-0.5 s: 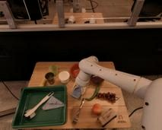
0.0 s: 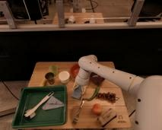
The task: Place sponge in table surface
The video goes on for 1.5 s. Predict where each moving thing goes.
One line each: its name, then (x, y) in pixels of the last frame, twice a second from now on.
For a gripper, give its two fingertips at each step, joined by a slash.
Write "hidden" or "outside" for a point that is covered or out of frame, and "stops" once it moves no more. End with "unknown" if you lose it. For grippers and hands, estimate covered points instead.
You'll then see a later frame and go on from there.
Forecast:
blue sponge: (77, 93) (77, 92) (79, 91) (80, 91)
robot's right gripper: (78, 94)/(77, 93) (80, 94)/(76, 93) (86, 93)/(73, 90) (89, 93)/(73, 89)

